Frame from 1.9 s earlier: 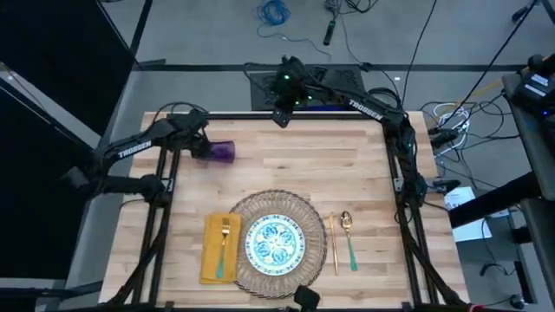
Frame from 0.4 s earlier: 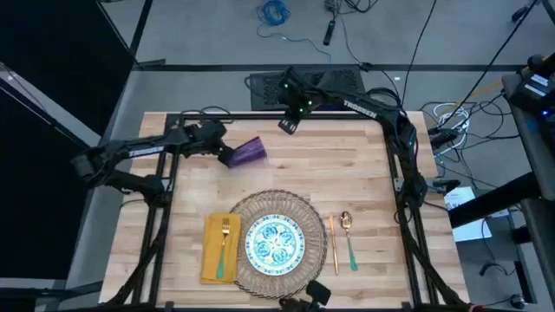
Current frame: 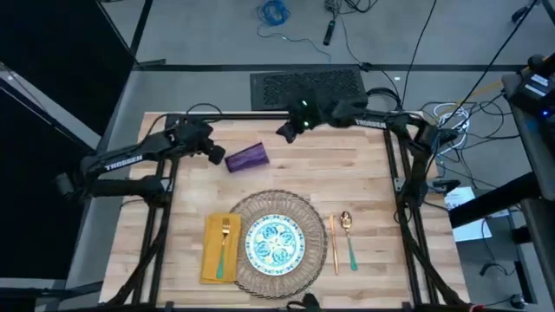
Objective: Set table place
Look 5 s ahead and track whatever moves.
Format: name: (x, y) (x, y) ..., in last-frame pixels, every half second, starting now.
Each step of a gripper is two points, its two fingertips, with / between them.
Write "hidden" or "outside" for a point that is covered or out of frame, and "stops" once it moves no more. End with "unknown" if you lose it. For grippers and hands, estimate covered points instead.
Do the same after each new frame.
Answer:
purple plastic cup: (247, 159) (248, 163) (249, 165) (249, 163) (249, 162) hidden hidden hidden hidden hidden (321, 178)
left gripper: (240, 152)/(245, 166) (241, 156)/(245, 171) (242, 158)/(246, 172) (244, 156)/(249, 172) (244, 155)/(248, 171) (234, 155)/(235, 164) (226, 155)/(226, 158) (231, 155)/(230, 157) stops
right gripper: (281, 117)/(277, 133) (272, 150)/(271, 152) (267, 157)/(266, 161) (259, 160)/(260, 165) (258, 161)/(261, 167) (281, 155)/(284, 161) (305, 155)/(309, 161) (328, 176)/(333, 180) (329, 182)/(333, 186) (322, 178)/(326, 182) (316, 176)/(321, 179)

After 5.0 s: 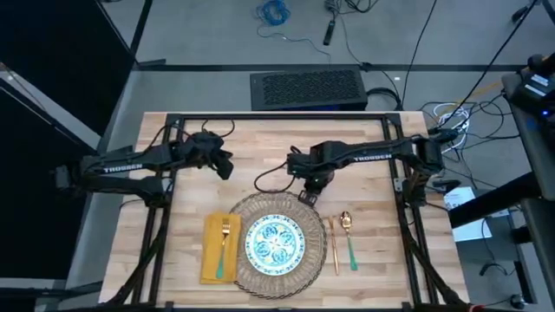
left gripper: (233, 153)/(232, 156) (233, 153)/(232, 156) (234, 154)/(233, 157) (234, 155)/(233, 158) (234, 155)/(233, 158) (236, 154)/(235, 157) (246, 149)/(245, 152) (247, 142)/(247, 144) (232, 140)/(232, 143) (223, 138)/(224, 141) (221, 141)/(221, 143)
right gripper: (316, 176)/(321, 179) (316, 176)/(321, 179) (314, 175)/(324, 180) (313, 173)/(327, 179) (312, 170)/(329, 176) (313, 164)/(333, 171) (325, 156)/(343, 164) (360, 153)/(361, 167) (354, 173)/(356, 185) (369, 201)/(377, 211) (364, 200)/(370, 210)

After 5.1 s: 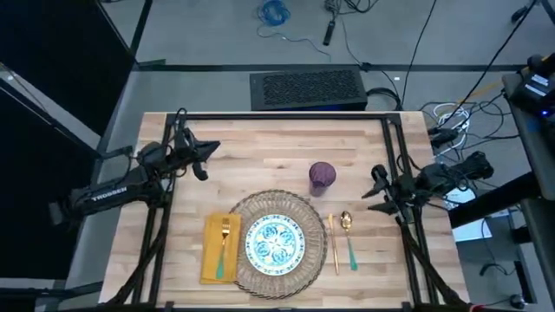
left gripper: (220, 141)/(220, 144) (216, 146)/(217, 148) (214, 147)/(215, 150) stops
right gripper: (361, 198)/(367, 208) (362, 211)/(370, 221) (359, 210)/(365, 219) (355, 208)/(359, 218) (354, 209)/(359, 219) (354, 210)/(358, 220) (352, 207)/(356, 217) (348, 196)/(351, 207) (343, 186)/(345, 197) stops

